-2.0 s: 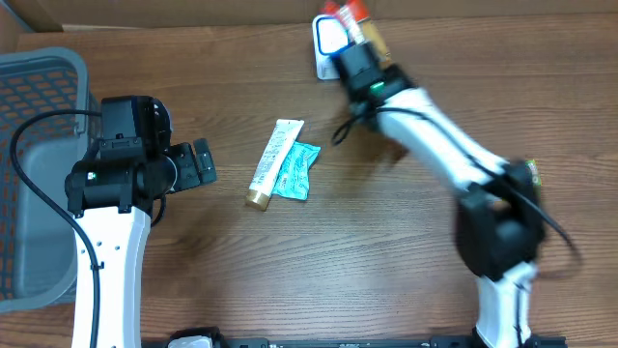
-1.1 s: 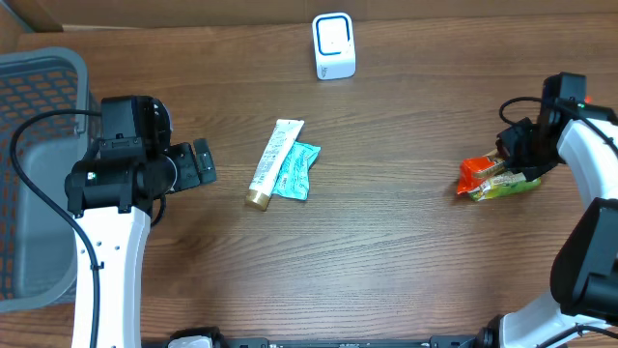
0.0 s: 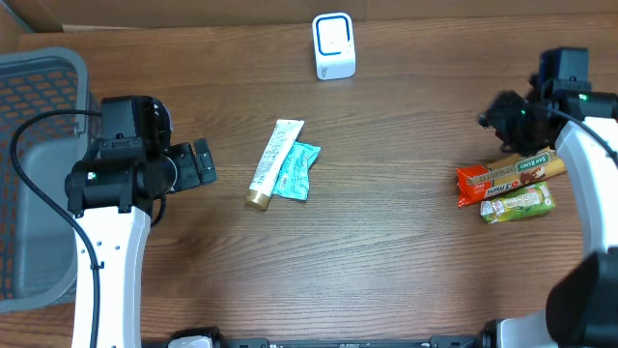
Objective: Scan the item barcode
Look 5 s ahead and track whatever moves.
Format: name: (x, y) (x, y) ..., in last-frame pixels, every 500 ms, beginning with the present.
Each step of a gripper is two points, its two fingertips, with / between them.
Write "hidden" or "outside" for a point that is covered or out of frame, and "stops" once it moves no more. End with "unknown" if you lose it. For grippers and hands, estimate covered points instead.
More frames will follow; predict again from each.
teal wipes packet: (295, 170) (295, 170) (295, 170) (295, 170) (295, 170) (296, 170) (299, 171) (336, 161) (369, 166) (378, 171) (378, 171)
right gripper: (482, 119)/(496, 132) (390, 118)/(396, 128) (344, 138)/(351, 148) (336, 136)/(342, 145) (301, 126)/(307, 136) (298, 148)/(302, 159) (300, 157)/(304, 163) (339, 144)/(343, 150) (360, 148)/(370, 155) (369, 156)/(383, 159) (381, 158)/(398, 157)

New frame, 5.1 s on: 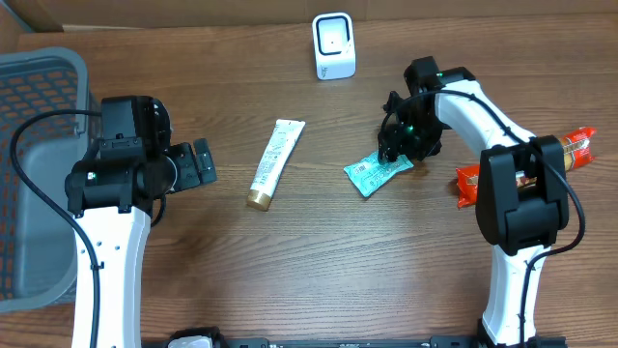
teal wipes packet: (378, 171) (375, 174) (367, 173) (372, 136) (403, 91) (392, 99) (388, 90) (370, 68) (351, 47) (333, 25) (334, 25)
right gripper: (382, 159)/(400, 157) (381, 163)/(395, 161) (375, 162)/(385, 161) (382, 126)/(390, 129) (416, 83)/(422, 90) (405, 91)/(410, 98) (390, 89)/(394, 96) (370, 65)/(374, 72) (350, 41)/(354, 47) (329, 16)/(334, 23) (330, 16)/(335, 23)

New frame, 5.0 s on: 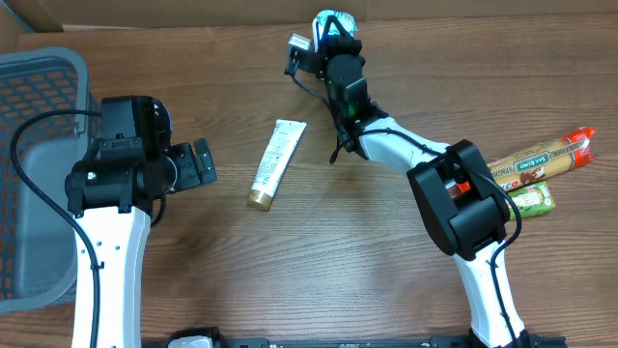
teal wipes packet: (334, 25) (337, 23) (340, 26) (360, 30) (426, 68) (481, 127) (475, 146) stops
right gripper: (330, 16)/(335, 23) (334, 15)/(339, 22) (336, 19)/(341, 25) (357, 25)/(362, 31) (426, 64)/(431, 69) (488, 116)/(494, 123) (462, 131)/(470, 140) (397, 129)/(404, 138) (331, 127)/(338, 137) (300, 134)/(307, 143) (292, 147)/(300, 153)

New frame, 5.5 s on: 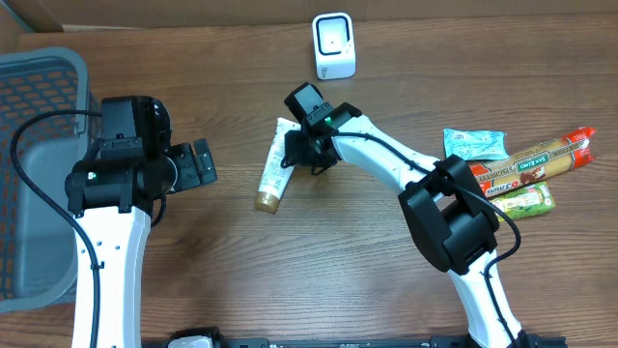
white tube with gold cap: (282, 164) (282, 164) (283, 165) (282, 166) (281, 168) (283, 174) (284, 182) stops
right gripper: (284, 160)/(293, 163) (287, 148)/(304, 152) (270, 131)/(283, 137) (266, 133)/(279, 141) (270, 140)/(284, 148) (293, 150)/(311, 156) (318, 172)/(333, 168) (321, 183)/(334, 174) (314, 182)/(328, 174) (304, 185)/(319, 178) (293, 190)/(309, 184)

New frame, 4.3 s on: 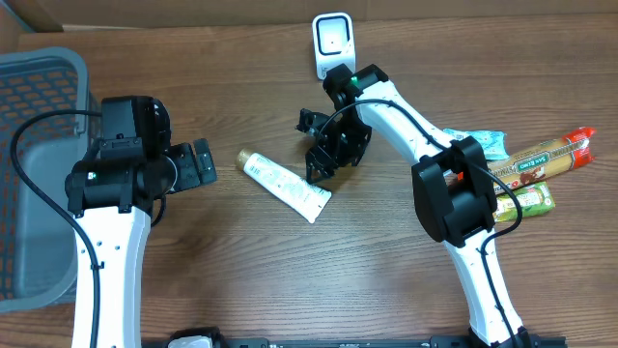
white tube with gold cap: (284, 185) (284, 185) (280, 183) (307, 165) (322, 158) (324, 156) (322, 145) (321, 133) (322, 129) (341, 84) (351, 56)
right gripper: (310, 181)/(324, 174) (295, 192)/(311, 185) (292, 188)/(306, 184) (314, 169)/(325, 166) (327, 168)/(335, 165) (318, 167)/(328, 164) (318, 159)/(328, 158) (321, 149)/(330, 151) (324, 148)/(333, 150) (344, 107)/(350, 112) (356, 77)/(362, 83)

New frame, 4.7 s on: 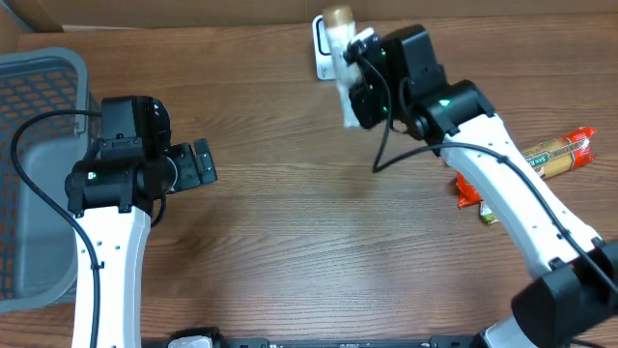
white tube with gold cap: (349, 66) (352, 50) (355, 34) (356, 27) (354, 35) (433, 49) (492, 101) (500, 149) stops
right gripper: (351, 91)/(357, 97) (360, 68)/(365, 74) (368, 45)/(372, 52) (372, 35)/(375, 42) (370, 43)/(375, 49) (423, 73)/(429, 79) (465, 121)/(473, 124) (472, 142)/(481, 145) (469, 117)/(480, 129) (486, 138)/(492, 172) (481, 133)/(488, 165)

